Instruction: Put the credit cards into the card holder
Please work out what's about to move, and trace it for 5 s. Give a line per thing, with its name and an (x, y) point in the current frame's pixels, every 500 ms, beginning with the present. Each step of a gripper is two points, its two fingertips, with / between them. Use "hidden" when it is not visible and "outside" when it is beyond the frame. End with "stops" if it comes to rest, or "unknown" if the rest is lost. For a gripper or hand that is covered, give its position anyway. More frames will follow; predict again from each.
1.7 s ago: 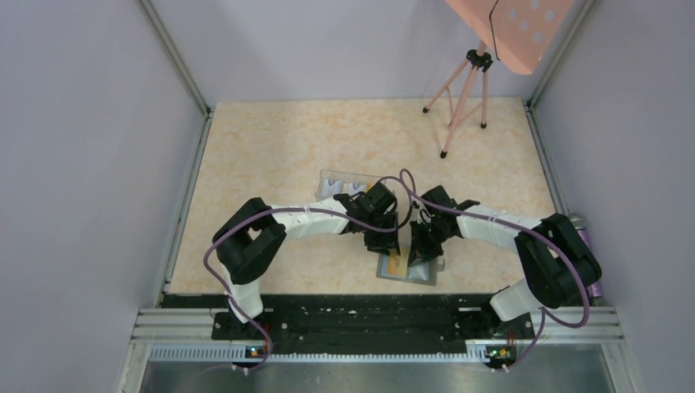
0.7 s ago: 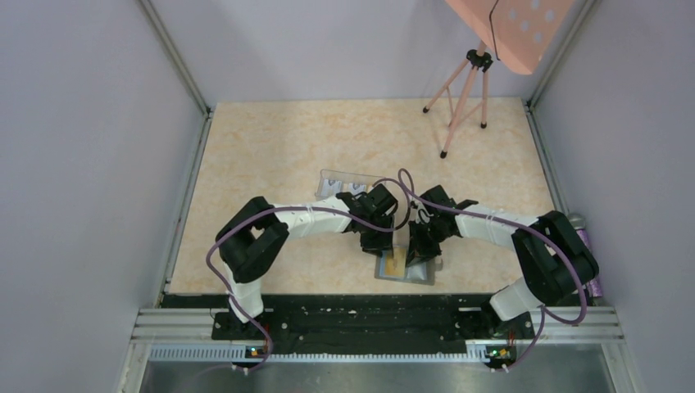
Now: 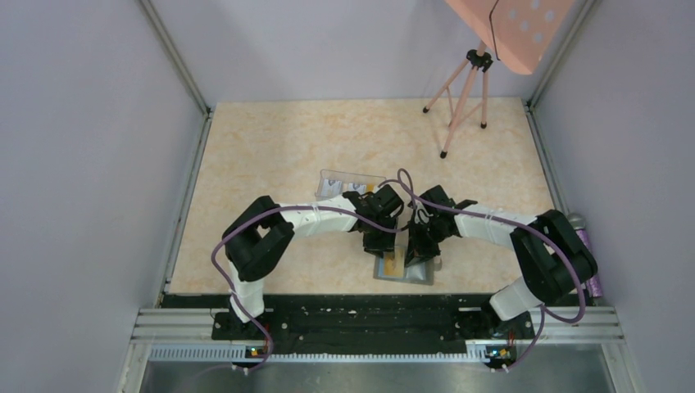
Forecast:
grey card holder: (404, 265) (404, 265) (399, 261) (393, 256) (387, 251) (390, 255) (376, 250) (370, 248) stops
gold credit card: (394, 262) (394, 262) (392, 258) (390, 254) (388, 250) (388, 254) (375, 250) (377, 249) (381, 249) stops
robot's left gripper: (383, 256)/(393, 257) (386, 257)/(393, 257) (391, 254)/(391, 254) (370, 248)/(370, 248) (380, 241)/(381, 241) (379, 247)/(379, 247) (365, 243)/(365, 243) (374, 240)/(380, 241) (384, 251)/(393, 252) (397, 241)/(406, 241) (353, 195)/(361, 191)
robot's right gripper: (405, 264)/(406, 264) (405, 264)/(405, 264) (405, 264)/(405, 264) (400, 258)/(400, 258) (399, 251)/(400, 251) (417, 239)/(417, 239) (418, 253)/(418, 253) (400, 262)/(400, 262) (399, 260)/(399, 260) (404, 245)/(409, 246) (387, 213)/(401, 216)

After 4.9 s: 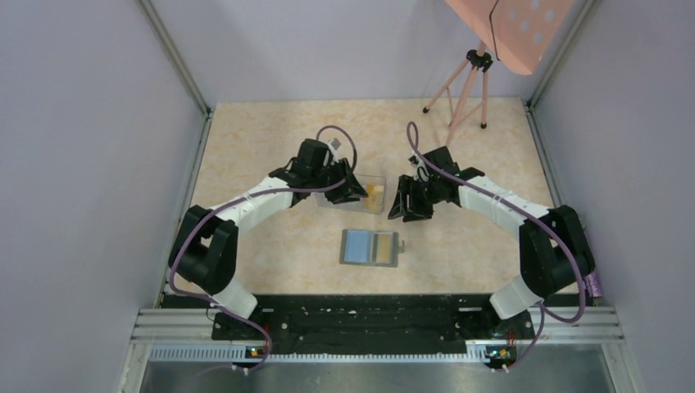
robot's left gripper: (360, 198)/(367, 195) (354, 185)/(362, 183) (362, 190)/(367, 189) (367, 194)/(368, 194) (367, 196)/(368, 196) (366, 196)/(370, 196) (363, 201)/(368, 201) (366, 202)/(366, 202) stops
robot's right gripper: (389, 217)/(403, 219) (381, 195)/(396, 201) (380, 196)/(386, 198) stops

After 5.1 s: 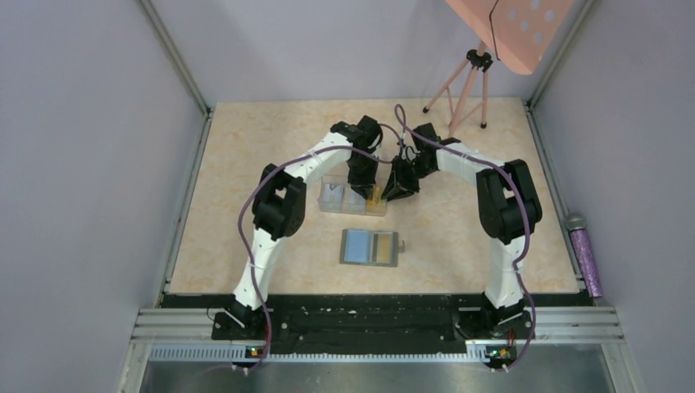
robot's left gripper: (367, 198)/(371, 199) (367, 202)/(371, 202) (367, 202)/(369, 202) (367, 202)/(367, 202) (377, 193)/(377, 193) (380, 193)/(381, 193) (380, 193)/(384, 193) (379, 194)/(384, 193) (372, 203)/(377, 202) (377, 200)/(383, 200) (362, 200)/(369, 200)

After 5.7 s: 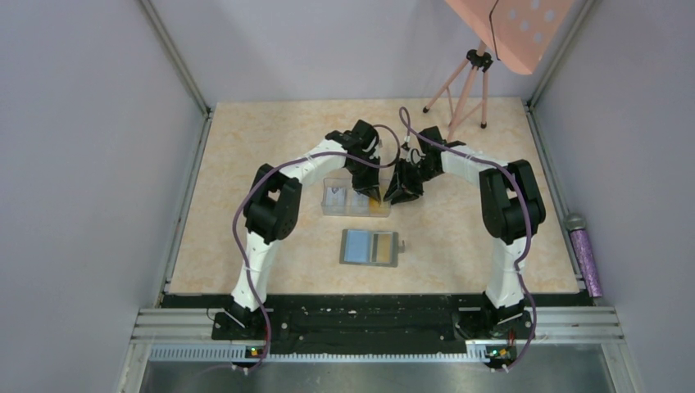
gold credit card: (376, 199) (377, 199) (377, 199) (378, 199) (379, 199) (379, 198) (380, 196) (380, 196) (376, 191) (368, 200) (365, 229)
robot's left gripper: (378, 198)/(378, 198) (365, 202)/(371, 201) (372, 202)/(372, 202) (369, 202)/(374, 202) (372, 203)/(372, 203) (372, 202)/(372, 202) (380, 193)/(381, 193) (385, 197)/(385, 197) (377, 188)/(377, 188) (366, 205)/(366, 205) (364, 229)/(364, 229)
robot's right gripper: (385, 200)/(391, 203) (385, 201)/(391, 204) (386, 202)/(392, 204) (386, 202)/(392, 204) (386, 202)/(392, 204) (386, 201)/(392, 204) (386, 201)/(393, 204) (387, 202)/(393, 204) (384, 188)/(397, 194) (391, 201)/(403, 207) (389, 233)/(393, 234)

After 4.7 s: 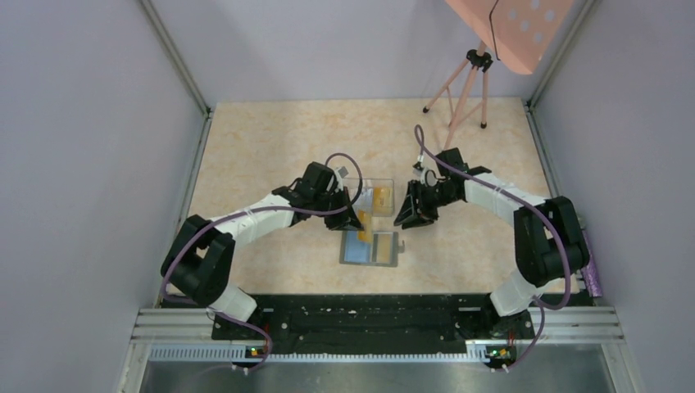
gold credit card: (365, 227) (366, 231) (365, 241) (368, 244) (370, 246) (368, 249) (372, 252) (373, 253) stops
robot's left gripper: (363, 228)/(363, 228) (365, 232)/(365, 232) (362, 242)/(362, 242) (368, 246)/(368, 246) (368, 248)/(368, 248) (365, 251)/(365, 251) (372, 254)/(372, 254) (372, 255)/(372, 255) (371, 253)/(371, 253) (371, 253)/(371, 253) (376, 255)/(378, 255)
robot's right gripper: (395, 224)/(401, 227) (389, 235)/(390, 236) (393, 244)/(394, 245) (393, 244)/(394, 245) (393, 245)/(394, 245) (394, 247)/(394, 247) stops

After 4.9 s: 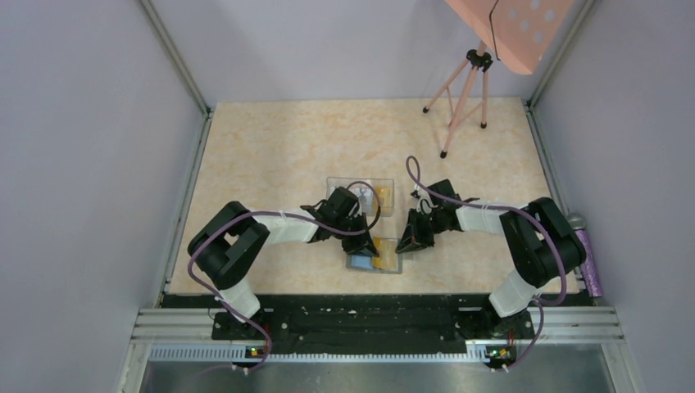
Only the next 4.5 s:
robot's left gripper: (378, 255)/(378, 255) (365, 251)/(379, 250) (371, 253)/(382, 253) (379, 257)/(390, 257) (371, 238)/(386, 239) (359, 198)/(370, 195) (342, 186)/(351, 183) (343, 191)/(350, 189) (352, 196)/(359, 194) (350, 197)/(357, 195)
robot's right gripper: (396, 251)/(396, 251) (396, 252)/(397, 252) (396, 252)/(397, 252) (398, 253)/(398, 253) (392, 234)/(405, 237) (379, 194)/(394, 197) (369, 193)/(381, 196) (361, 195)/(367, 197) (365, 199)/(371, 201) (369, 202)/(371, 202)

